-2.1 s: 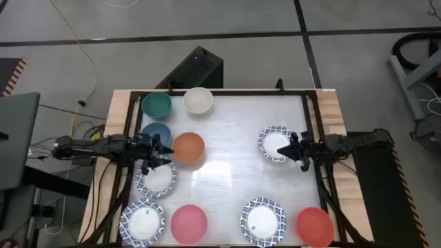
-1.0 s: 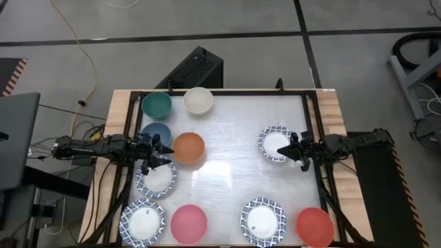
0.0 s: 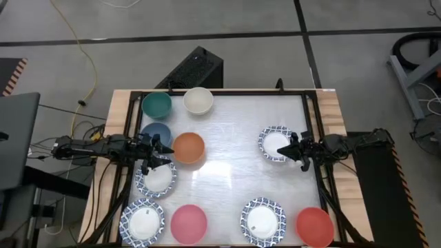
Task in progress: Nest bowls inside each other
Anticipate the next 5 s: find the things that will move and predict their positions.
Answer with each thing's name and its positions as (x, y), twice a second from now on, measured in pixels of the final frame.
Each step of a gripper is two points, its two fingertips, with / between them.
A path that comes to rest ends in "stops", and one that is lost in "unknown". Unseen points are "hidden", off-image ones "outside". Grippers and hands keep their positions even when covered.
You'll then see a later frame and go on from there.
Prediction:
robot's left gripper: (174, 153)/(171, 162) (174, 149)/(172, 157) (174, 143)/(173, 150) (171, 134)/(172, 137) (169, 137)/(165, 139) (163, 146)/(163, 149) (147, 154)/(155, 160) (144, 154)/(150, 163) (149, 156)/(153, 166) (162, 180)/(165, 191) (159, 188)/(163, 199)
robot's right gripper: (277, 151)/(276, 150) (277, 151)/(276, 150) (277, 151)/(276, 150) (277, 149)/(276, 148) (278, 137)/(278, 137) (289, 126)/(289, 125) (291, 123)/(291, 122) (291, 123)/(290, 122) stops

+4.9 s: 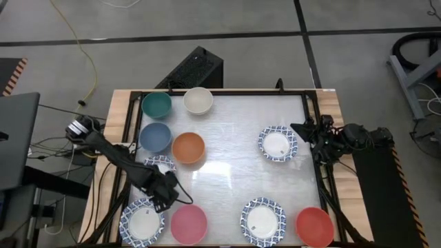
blue patterned paper plate: (156, 176) (156, 176) (156, 175) (158, 174) (162, 176) (166, 178) (176, 169) (196, 150) (203, 142) (208, 146) (217, 152)
robot's left gripper: (160, 188)/(163, 199) (162, 185)/(165, 195) (158, 183)/(161, 192) (159, 190)/(160, 190) (166, 192)/(166, 192) (168, 190)/(168, 190) (171, 182)/(171, 182) (185, 162)/(185, 162) (189, 154)/(189, 154) (191, 152)/(191, 152) (200, 156)/(200, 156)
robot's right gripper: (289, 125)/(289, 124) (288, 126)/(287, 126) (288, 126)/(287, 126) (286, 128)/(286, 127) (285, 129)/(285, 129) (284, 131)/(284, 131) (284, 132)/(284, 131) (283, 132)/(283, 132) (281, 131)/(281, 131) (268, 128)/(270, 127) (252, 130)/(256, 124)

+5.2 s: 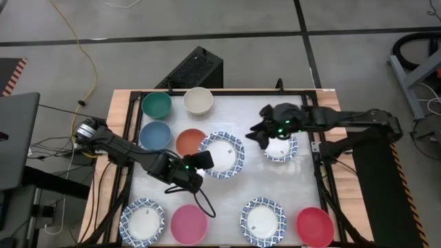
blue patterned paper plate: (221, 155) (227, 152) (230, 151) (231, 149) (231, 149) (232, 149) (234, 151) (243, 166) (257, 194) (263, 210) (265, 212)
robot's left gripper: (205, 157)/(205, 157) (211, 154)/(211, 154) (214, 153)/(214, 153) (214, 150)/(214, 150) (215, 154)/(213, 154) (217, 154)/(212, 155) (212, 142)/(209, 147) (198, 128)/(199, 137) (193, 125)/(194, 134) (194, 130)/(194, 139) (189, 129)/(190, 138)
robot's right gripper: (245, 135)/(250, 128) (238, 142)/(242, 134) (240, 138)/(246, 131) (242, 137)/(243, 137) (242, 138)/(243, 138) (242, 138)/(243, 138) (246, 137)/(246, 136) (250, 152)/(250, 151) (263, 180)/(263, 180) (264, 190)/(264, 189) (268, 196)/(268, 195)

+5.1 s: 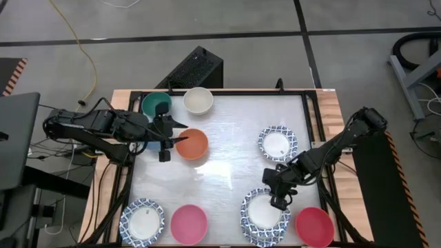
blue patterned paper plate: (265, 212) (266, 216) (266, 220) stops
robot's left gripper: (188, 127)/(189, 136) (188, 126)/(188, 135) (187, 124)/(188, 133) (187, 124)/(188, 133) (187, 124)/(188, 133) (188, 124)/(188, 133) (188, 125)/(189, 134) (185, 117)/(187, 124) stops
robot's right gripper: (270, 196)/(270, 195) (269, 205)/(269, 205) (269, 206)/(269, 205) (268, 209)/(269, 204) (268, 210)/(269, 201) (267, 206)/(268, 197) (263, 175)/(267, 168) (283, 142)/(292, 139) (286, 134)/(295, 131) (285, 124)/(294, 120) (288, 136)/(297, 134)

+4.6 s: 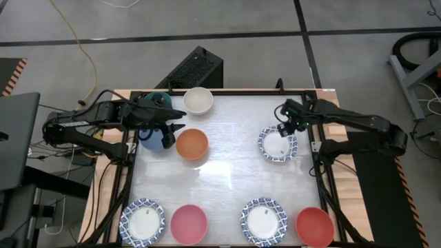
blue patterned paper plate: (278, 143) (278, 143) (278, 143) (279, 143) (278, 142) (270, 135) (263, 129) (258, 146) (254, 171) (254, 201) (259, 209)
robot's left gripper: (183, 117)/(185, 125) (183, 117)/(185, 124) (183, 117)/(185, 124) (183, 117)/(185, 124) (183, 117)/(185, 124) (183, 117)/(186, 124) (187, 119)/(189, 126) (206, 132)/(207, 138) (208, 138)/(209, 145) (201, 127)/(201, 134) (189, 115)/(190, 122)
robot's right gripper: (286, 129)/(295, 126) (289, 137)/(298, 135) (289, 141)/(298, 139) (291, 143)/(293, 143) (290, 143)/(291, 143) (282, 135)/(282, 135) (275, 127)/(275, 127) (267, 137)/(267, 137) (268, 165)/(268, 165) (262, 192)/(262, 192) (267, 202)/(267, 202)

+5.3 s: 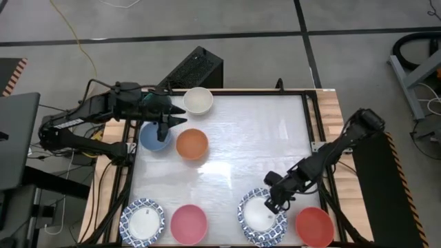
blue patterned paper plate: (262, 214) (265, 217) (266, 218) (266, 218) (266, 219) (265, 220) (266, 223) (267, 221) stops
robot's right gripper: (272, 204)/(272, 204) (274, 208)/(274, 207) (277, 207)/(277, 207) (276, 207)/(276, 207) (276, 207)/(276, 207) (273, 207)/(273, 207) (272, 210)/(272, 209) (270, 211)/(273, 206) (272, 209)/(275, 201) (259, 201)/(262, 193) (255, 165)/(257, 159)

